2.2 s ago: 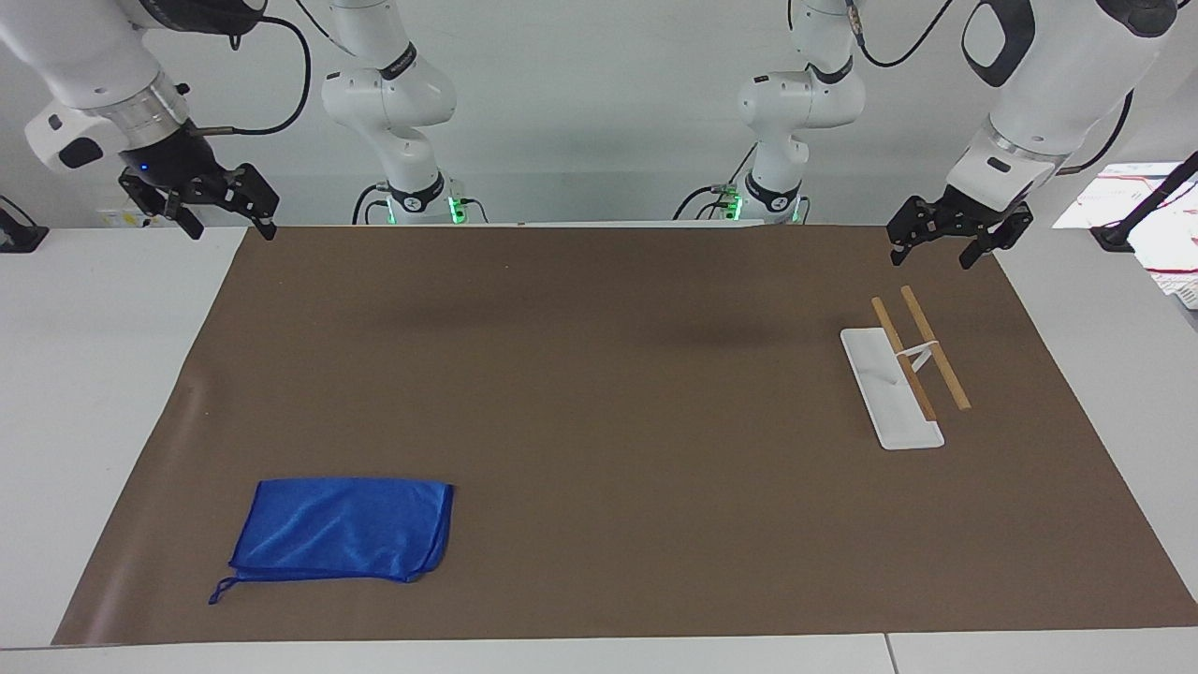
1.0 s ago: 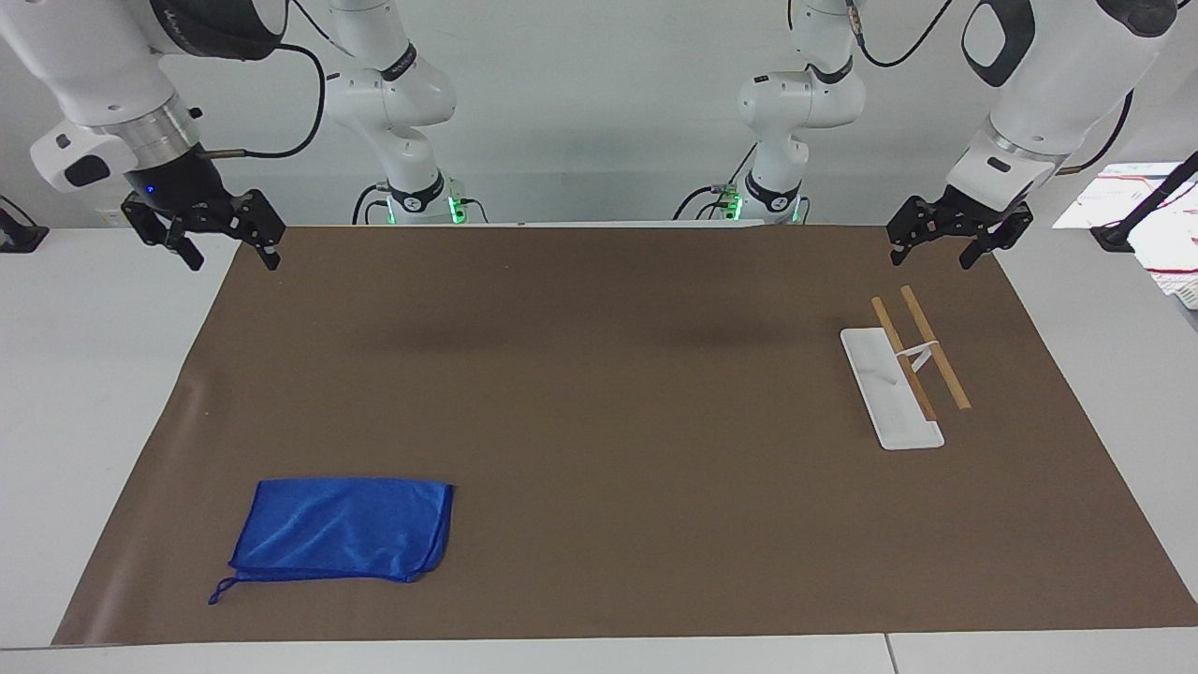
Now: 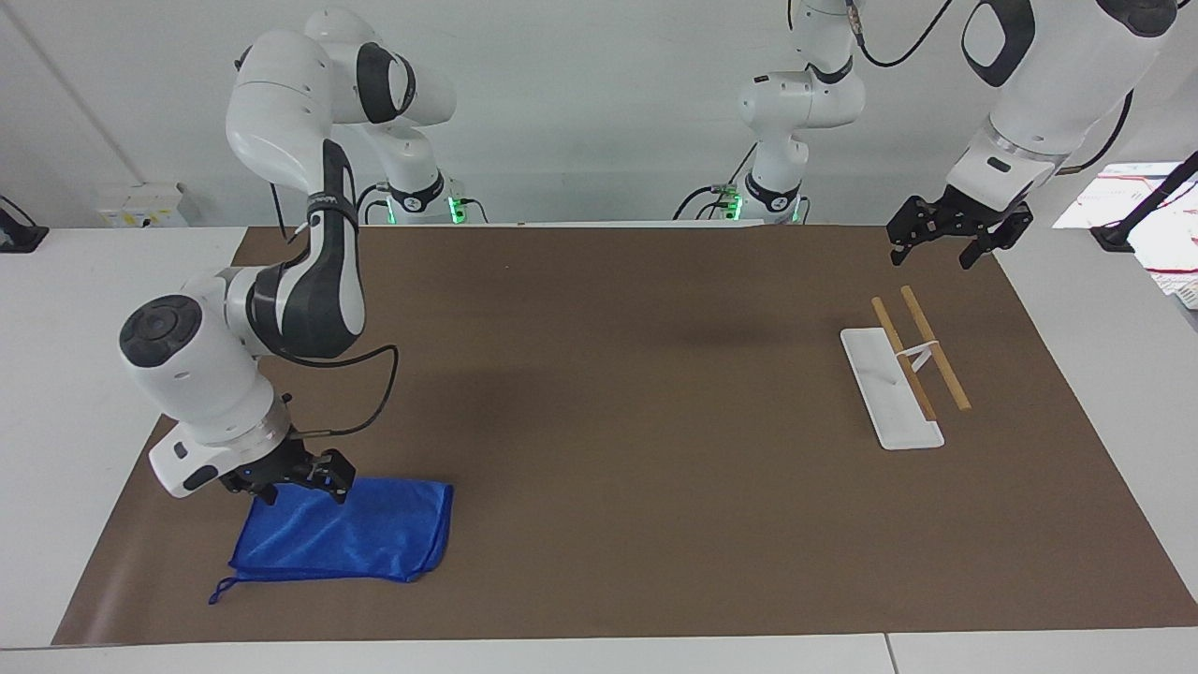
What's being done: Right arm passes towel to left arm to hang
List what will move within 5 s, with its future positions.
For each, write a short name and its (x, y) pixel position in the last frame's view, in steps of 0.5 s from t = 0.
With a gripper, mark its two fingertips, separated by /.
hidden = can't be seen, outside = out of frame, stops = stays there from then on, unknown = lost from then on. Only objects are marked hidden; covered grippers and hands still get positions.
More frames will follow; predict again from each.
blue towel: (343, 530) (343, 530) (343, 530) (343, 530) (343, 529) (346, 525) (352, 518) (406, 486) (533, 422) (659, 364) (724, 337)
robot's left gripper: (900, 260)/(963, 262) (900, 260)/(963, 262) (900, 260)/(963, 262) (900, 260)/(963, 262) (900, 260)/(963, 262) (900, 260)/(963, 262) (900, 260)/(963, 262) (900, 260)/(963, 262) (900, 260)/(963, 262) (897, 260)/(961, 262) (877, 281)/(921, 269)
robot's right gripper: (271, 502)/(336, 501) (288, 519)/(349, 519) (303, 529)/(362, 526) (311, 530)/(364, 526) (322, 534)/(354, 532) (339, 530)/(339, 530) (330, 504)/(330, 504) (402, 469)/(402, 469) (547, 402)/(547, 402) (674, 354)/(674, 354) (748, 319)/(748, 319)

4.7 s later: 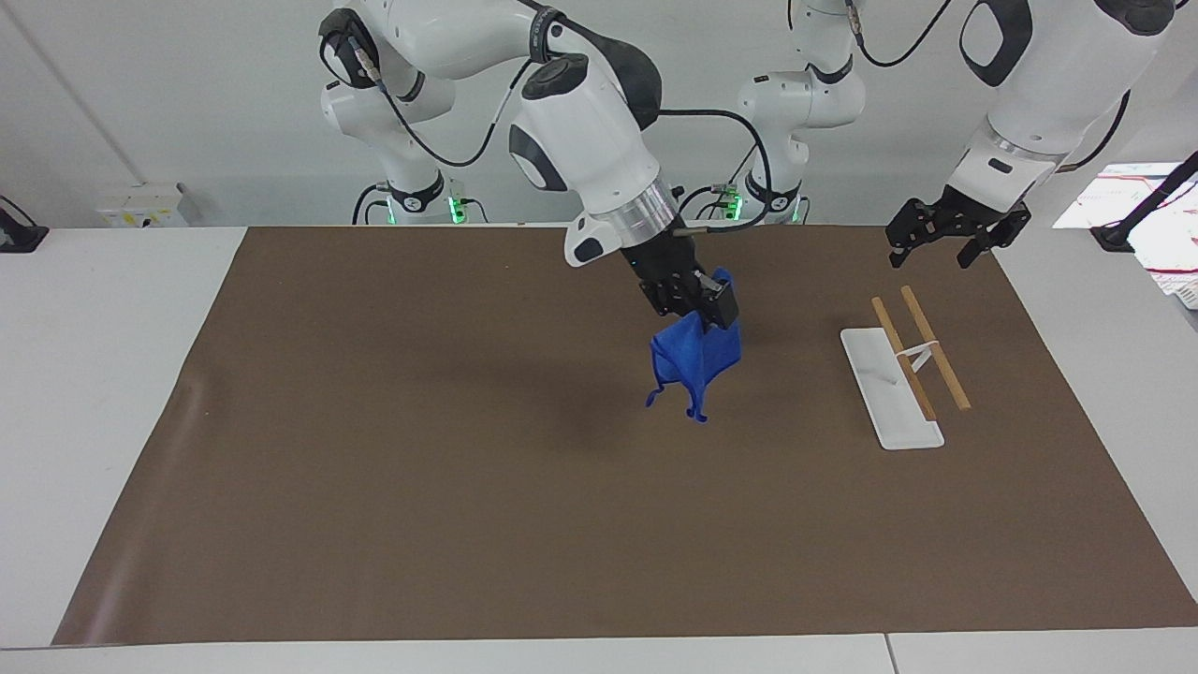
blue towel: (696, 348) (736, 332) (756, 324) (757, 324) (758, 324) (763, 324) (773, 363) (848, 394) (892, 385) (925, 379) (945, 375)
robot's left gripper: (899, 262)/(962, 262) (867, 299)/(897, 281) (849, 340)/(855, 309) (793, 350)/(800, 317) (799, 346)/(799, 340) (809, 342)/(809, 341) (838, 343)/(838, 342) (907, 346)/(907, 345) (947, 351)/(948, 350) (1003, 346)/(1004, 345) (1053, 330)/(1054, 329)
robot's right gripper: (709, 338)/(709, 338) (758, 316)/(758, 316) (766, 316)/(766, 316) (768, 314)/(768, 314) (769, 314)/(769, 314) (769, 314)/(769, 314) (755, 315)/(773, 320) (637, 366)/(691, 373) (448, 409)/(513, 413) (282, 353)/(350, 360) (227, 264)/(295, 275)

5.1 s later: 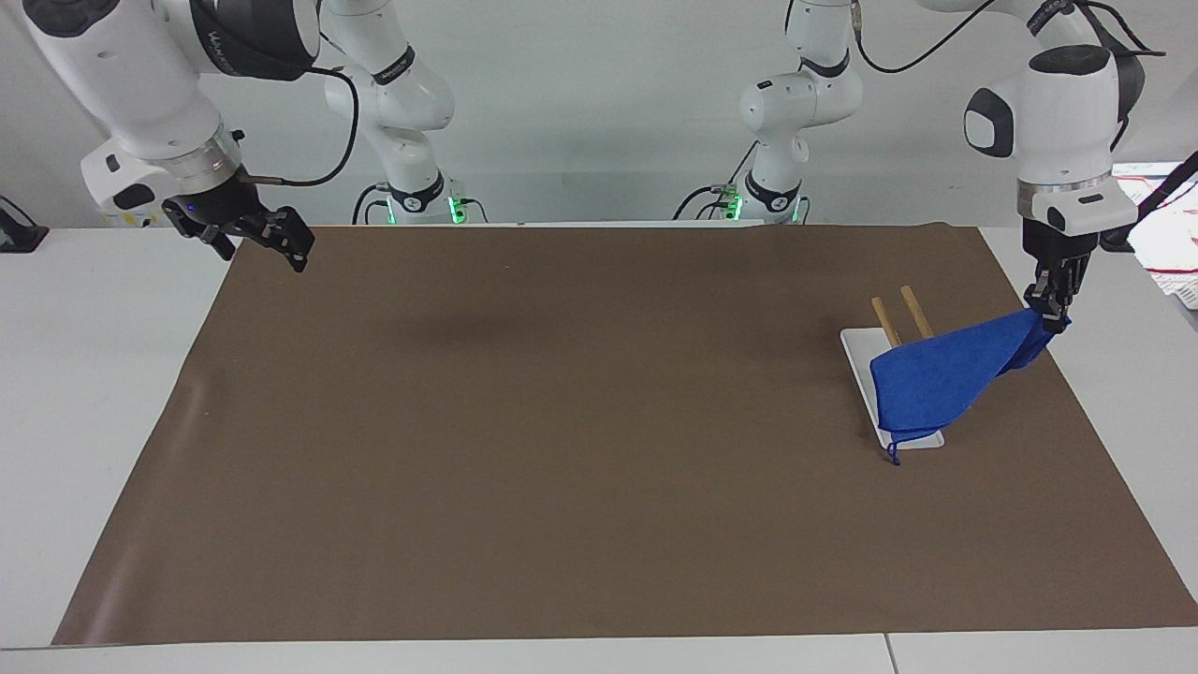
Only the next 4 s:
blue towel: (949, 374) (943, 377) (932, 383) (919, 391) stops
robot's left gripper: (1057, 328)/(1058, 327) (1044, 329)/(1045, 328) (1011, 338)/(1011, 337) (1000, 349)/(1023, 324) (1002, 351)/(1040, 324) (902, 339)/(953, 325) (903, 300)/(959, 289) (904, 279)/(963, 274) (901, 267)/(960, 264)
robot's right gripper: (232, 256)/(298, 267) (210, 248)/(277, 258) (208, 249)/(276, 257) (207, 249)/(274, 257) (206, 251)/(274, 258) (205, 251)/(274, 258) (206, 251)/(274, 258) (208, 252)/(275, 258) (220, 253)/(286, 257)

